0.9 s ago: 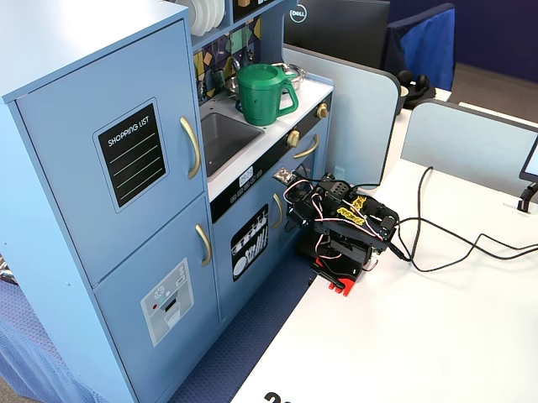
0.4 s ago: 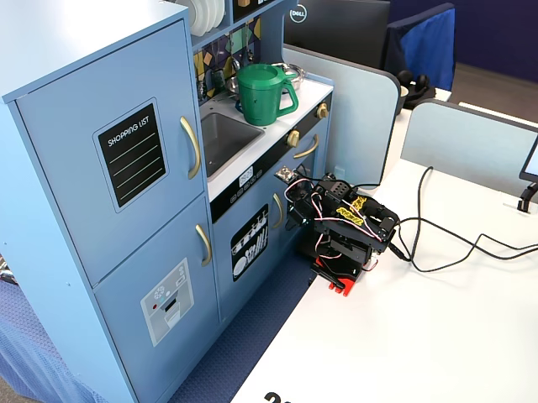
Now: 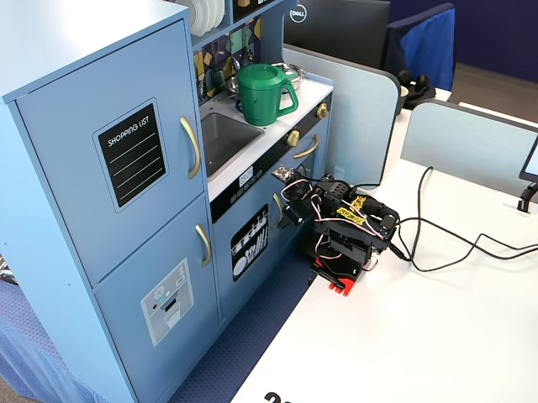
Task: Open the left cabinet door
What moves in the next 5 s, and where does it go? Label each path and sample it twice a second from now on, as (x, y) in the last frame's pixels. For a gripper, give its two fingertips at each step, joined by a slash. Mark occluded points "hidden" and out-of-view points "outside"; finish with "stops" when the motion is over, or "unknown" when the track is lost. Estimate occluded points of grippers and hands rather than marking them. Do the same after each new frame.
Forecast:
blue cabinet door with shopping list: (123, 150) (123, 150) (123, 150) (123, 150) (123, 150) (123, 150) (123, 150) (130, 154) (138, 158) stops
black robot gripper: (279, 228)/(277, 222) (254, 203)/(256, 194) (237, 187)/(240, 175) (227, 178)/(228, 165) (218, 175)/(219, 161) (207, 173)/(209, 158) (197, 171)/(199, 156) (206, 181)/(206, 165) (220, 195)/(217, 178) (234, 183)/(231, 166) (223, 178)/(222, 162)

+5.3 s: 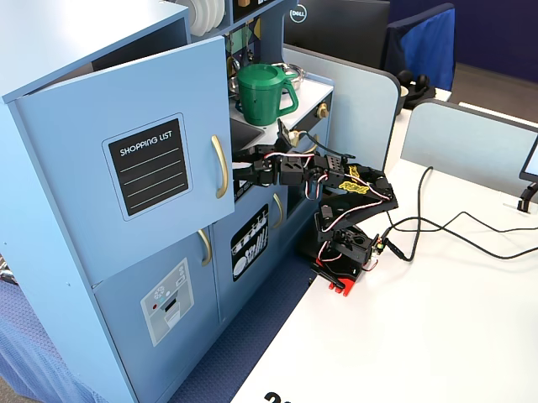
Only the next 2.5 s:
blue cabinet door with shopping list: (140, 158) (148, 168) (154, 176) stops
black robot gripper: (217, 175)/(217, 160) (231, 194)/(229, 175) (238, 209)/(235, 191) (249, 211)/(247, 198) (274, 221)/(272, 215) (288, 229)/(287, 224)

